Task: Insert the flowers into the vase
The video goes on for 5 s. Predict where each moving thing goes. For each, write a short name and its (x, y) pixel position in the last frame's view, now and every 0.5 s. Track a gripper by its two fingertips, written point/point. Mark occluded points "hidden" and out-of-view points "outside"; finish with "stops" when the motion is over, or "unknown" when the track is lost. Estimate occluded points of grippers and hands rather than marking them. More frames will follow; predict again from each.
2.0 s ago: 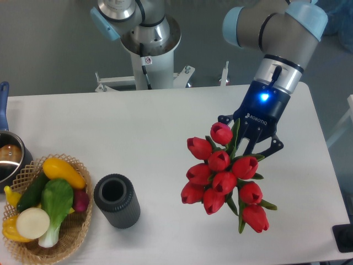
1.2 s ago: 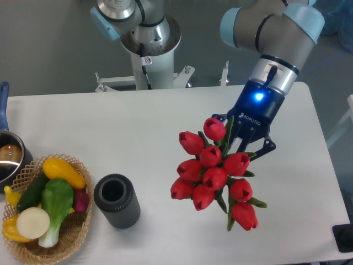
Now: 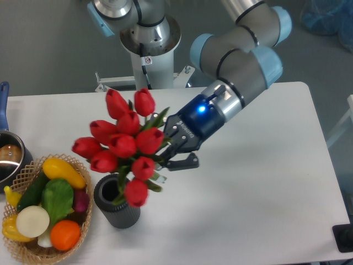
red tulip bouquet: (122, 145) (80, 131) (72, 130) (71, 136) (76, 142) (81, 148) (85, 152) (89, 160) (94, 164) (98, 166) (101, 170)
gripper: (140, 174)/(133, 166) (102, 170)/(97, 161) (87, 170)/(83, 161) (85, 174)/(82, 165) (89, 179)/(85, 170) (93, 183)/(89, 174) (95, 183)/(91, 174) (98, 188)/(94, 180) (103, 190)/(99, 182) (105, 192)/(101, 184) (109, 197)/(105, 189)

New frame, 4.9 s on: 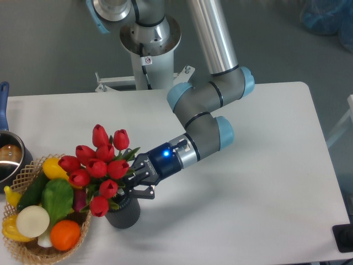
red tulip bouquet: (101, 169) (103, 171) (107, 172) (114, 177) (112, 179) (103, 177) (103, 176) (103, 174) (103, 174) (108, 168) (114, 161)
dark gray ribbed vase: (117, 201) (117, 201) (117, 201) (117, 201) (117, 201) (117, 201) (117, 201) (117, 201) (117, 201) (121, 196) (127, 190)
gripper: (107, 195)/(103, 187) (110, 198)/(107, 190) (112, 200)/(107, 190) (113, 201)/(106, 188) (119, 207)/(106, 180) (122, 207)/(107, 177) (134, 204)/(118, 175) (153, 209)/(135, 181) (212, 193)/(187, 170) (277, 133)/(239, 123) (302, 86)/(264, 83)

